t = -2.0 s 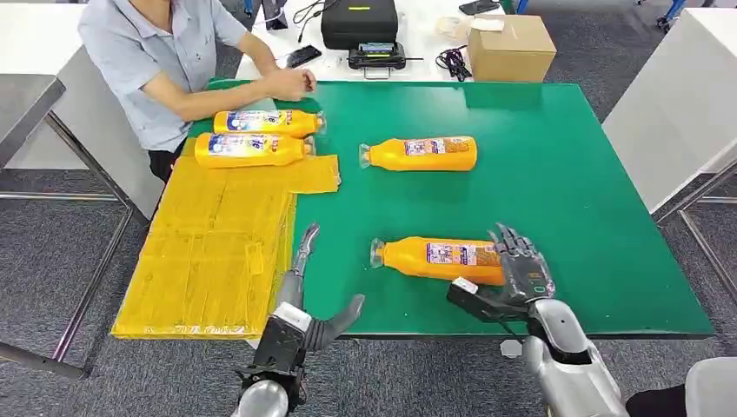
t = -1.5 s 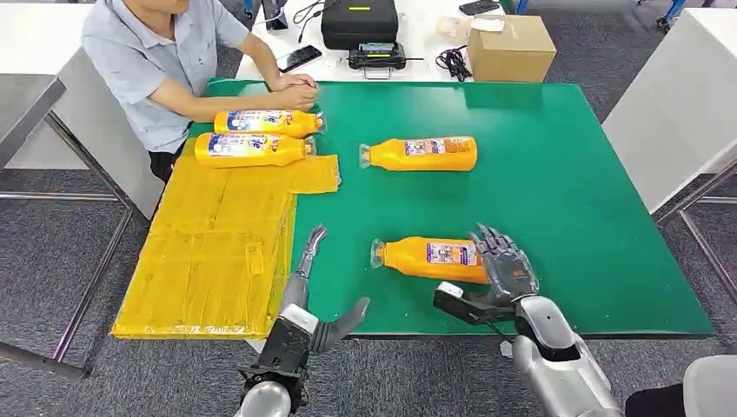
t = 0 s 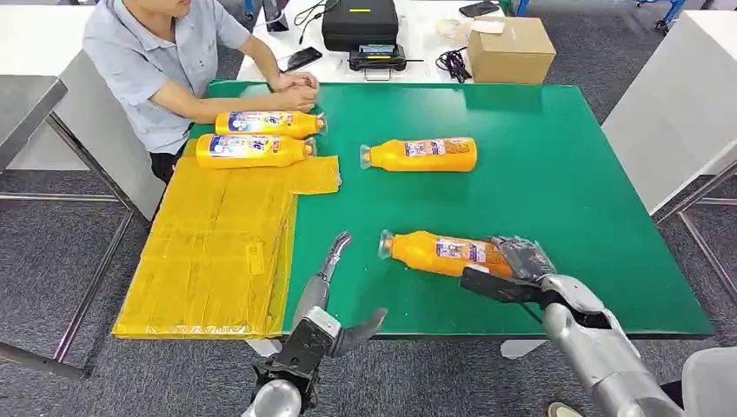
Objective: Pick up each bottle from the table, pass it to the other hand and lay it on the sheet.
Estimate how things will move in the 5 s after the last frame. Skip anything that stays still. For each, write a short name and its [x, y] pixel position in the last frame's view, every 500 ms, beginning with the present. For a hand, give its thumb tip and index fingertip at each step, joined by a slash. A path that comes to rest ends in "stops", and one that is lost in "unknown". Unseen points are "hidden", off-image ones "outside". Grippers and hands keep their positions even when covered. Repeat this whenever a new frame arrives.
orange detergent bottle: [451, 255] [455, 255] [435, 255] [420, 243] [401, 241] [383, 239] [363, 241] [352, 242] [349, 243] [347, 253] [313, 256]
left robot hand: [383, 311]/[348, 234] [384, 312]/[349, 235] [367, 306]/[332, 238] [363, 301]/[329, 238] [365, 288]/[331, 231] [368, 275]/[332, 224] [372, 265]/[335, 210] [373, 260]/[344, 195] [370, 262]/[356, 204] [367, 271]/[352, 217] [337, 272]/[309, 219]
right robot hand: [481, 280]/[491, 238] [483, 282]/[495, 243] [464, 304]/[476, 251] [445, 293]/[457, 239] [430, 289]/[440, 234] [415, 286]/[423, 229] [397, 288]/[403, 228] [383, 290]/[394, 232] [380, 293]/[388, 233] [383, 314]/[379, 238] [375, 319]/[379, 245]
human hand on the left: [309, 90]/[316, 103] [309, 89]/[315, 102] [307, 88]/[313, 100] [263, 35]/[276, 45] [235, 22]/[250, 26] [207, 8]/[223, 8] [196, 2]/[212, 0] [193, 2]/[210, 0] [193, 2]/[210, 0] [193, 2]/[210, 0] [200, 2]/[219, 0]
human hand on the right: [293, 84]/[314, 89] [252, 27]/[256, 25] [253, 31]/[265, 39] [261, 52]/[275, 57] [259, 58]/[271, 64] [257, 64]/[267, 71] stops

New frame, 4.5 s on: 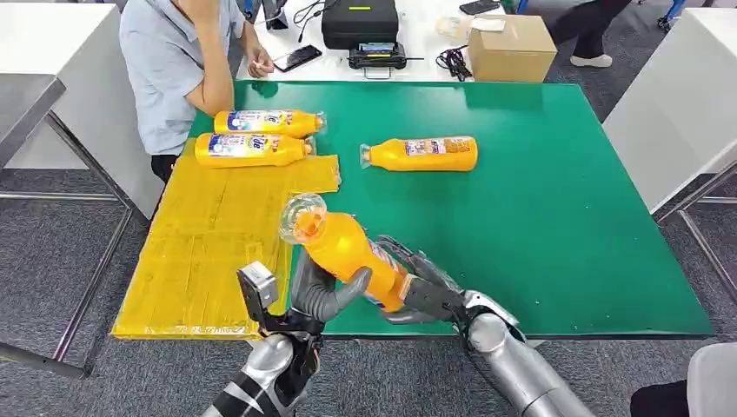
orange detergent bottle: [347, 253] [313, 256] [250, 259] [236, 256] [278, 237] [288, 244] [273, 249] [260, 251] [265, 254] stops
left robot hand: [367, 271]/[352, 217] [337, 272]/[309, 219] [287, 275]/[249, 222] [278, 271]/[238, 219] [301, 260]/[275, 205] [314, 266]/[306, 217] [299, 272]/[295, 222] [287, 274]/[284, 223] [293, 281]/[291, 218] stops
right robot hand: [383, 314]/[379, 238] [375, 319]/[379, 245] [375, 319]/[386, 244] [372, 313]/[385, 237] [388, 309]/[406, 232] [396, 305]/[413, 230] [398, 307]/[414, 233] [398, 310]/[415, 235] stops
human hand on the left: [193, 2]/[210, 0] [200, 2]/[219, 0] [204, 2]/[223, 0] [208, 2]/[229, 0] [209, 2]/[229, 0] [210, 2]/[230, 0] [208, 2]/[228, 0] [210, 2]/[230, 0] [299, 49]/[311, 57] [322, 67]/[331, 75] [324, 70]/[332, 78]
bystander's hand: outside outside outside outside outside [734, 147]/[724, 173] [718, 133]/[696, 158] [709, 138]/[683, 162] [684, 158]/[658, 182] [667, 173]/[642, 196] [683, 146]/[658, 167]

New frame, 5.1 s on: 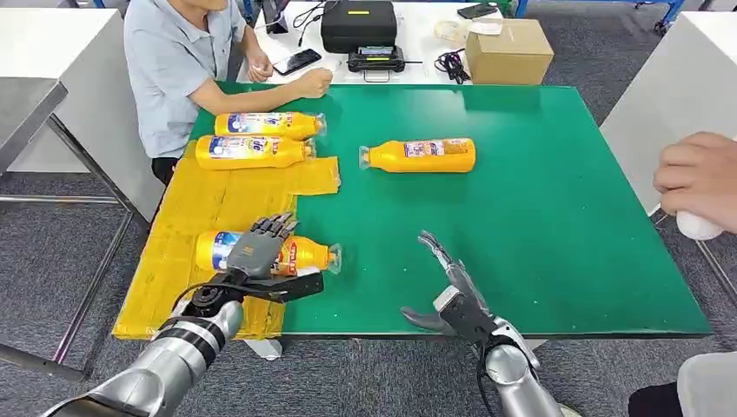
orange detergent bottle: [266, 255] [267, 249] [268, 243] [268, 241] [268, 241] [268, 241] [268, 241] [265, 236] [251, 211] [242, 185] [244, 177]
orange detergent bottle: [420, 154] [420, 154] [420, 154] [423, 157] [426, 162] [431, 184] [435, 257] stops
left robot hand: [298, 280]/[295, 217] [298, 281]/[298, 217] [298, 282]/[301, 218] [308, 281]/[299, 213] [325, 278]/[293, 206] [336, 276]/[287, 201] [332, 279]/[287, 207] [356, 292]/[309, 219] [371, 305]/[329, 223] [382, 311]/[348, 223] [392, 316]/[363, 224]
right robot hand: [403, 310]/[419, 236] [404, 310]/[420, 237] [405, 311]/[421, 238] [411, 310]/[433, 239] [419, 308]/[453, 239] [430, 306]/[472, 240] [447, 305]/[486, 243] [465, 302]/[492, 239] [469, 295]/[487, 232] [455, 289]/[470, 223] [446, 287]/[456, 224]
human hand on the left: [324, 70]/[332, 78] [324, 69]/[332, 77] [325, 67]/[333, 75] [342, 93]/[345, 103] [370, 137]/[364, 149] [390, 186]/[380, 203] [375, 233]/[378, 262] [341, 211]/[340, 237] [277, 205]/[266, 222] [265, 176]/[256, 193] [266, 147]/[262, 162]
human hand on the right: [254, 70]/[264, 78] [254, 69]/[264, 77] [254, 68]/[264, 76] [251, 69]/[261, 77] [245, 70]/[256, 78] stops

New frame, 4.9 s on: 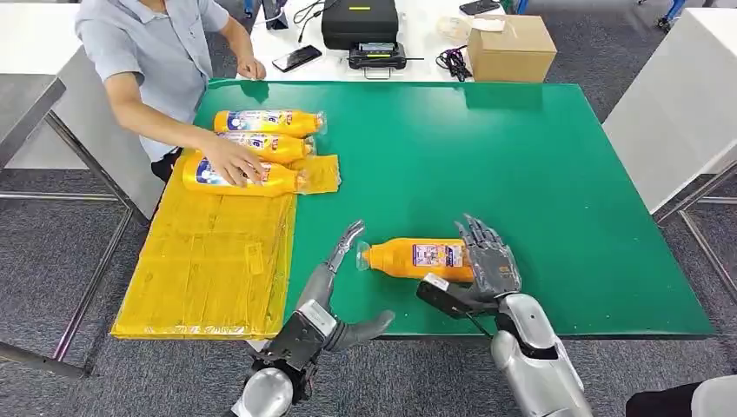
orange detergent bottle: [432, 259] [432, 256] [432, 256] [432, 256] [432, 255] [431, 250] [418, 242] [410, 233] [406, 224] [380, 231] [353, 231]
left robot hand: [391, 314]/[362, 222] [396, 320]/[370, 229] [397, 324]/[373, 232] [398, 324]/[374, 232] [399, 325]/[376, 232] [398, 319]/[372, 229] [380, 298]/[340, 215] [365, 285]/[317, 206] [353, 285]/[306, 207] [364, 290]/[321, 217] [372, 279]/[328, 219]
right robot hand: [447, 287]/[457, 222] [441, 288]/[450, 233] [444, 288]/[454, 229] [452, 284]/[461, 223] [455, 282]/[465, 227] [456, 277]/[465, 235] [445, 280]/[456, 233] [434, 281]/[449, 230] [424, 279]/[445, 224] [402, 285]/[419, 228] [382, 285]/[390, 226]
human hand on the left: [265, 169]/[258, 184] [271, 60]/[276, 71] [297, 77]/[304, 85] stops
human hand on the right: [242, 74]/[254, 79] [249, 65]/[264, 69] [258, 71]/[268, 76] stops

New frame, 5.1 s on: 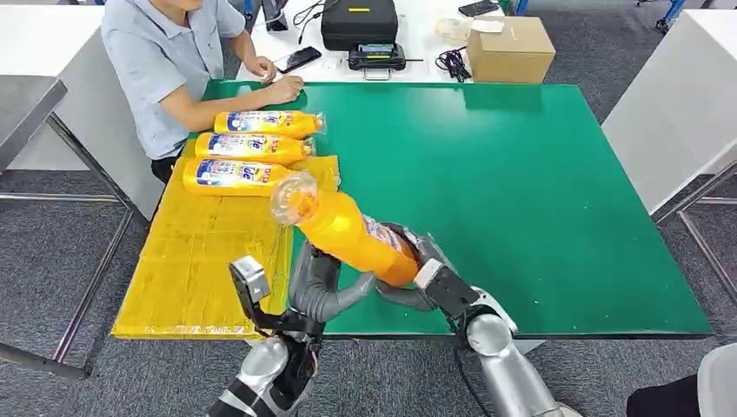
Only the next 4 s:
orange detergent bottle: [348, 230] [340, 228] [339, 227] [335, 228] [327, 230] [319, 232] [309, 240] [299, 249] [287, 261]
left robot hand: [373, 276]/[329, 219] [372, 271]/[329, 213] [369, 263]/[335, 209] [358, 260]/[332, 206] [343, 262]/[319, 205] [328, 263]/[307, 203] [316, 267]/[309, 212] [307, 274]/[312, 224] [295, 288]/[303, 238]
right robot hand: [378, 285]/[385, 225] [372, 286]/[377, 222] [364, 287]/[373, 224] [371, 290]/[384, 227] [387, 295]/[404, 230] [404, 300]/[424, 233] [410, 298]/[432, 229] [409, 294]/[431, 224] [408, 291]/[429, 222]

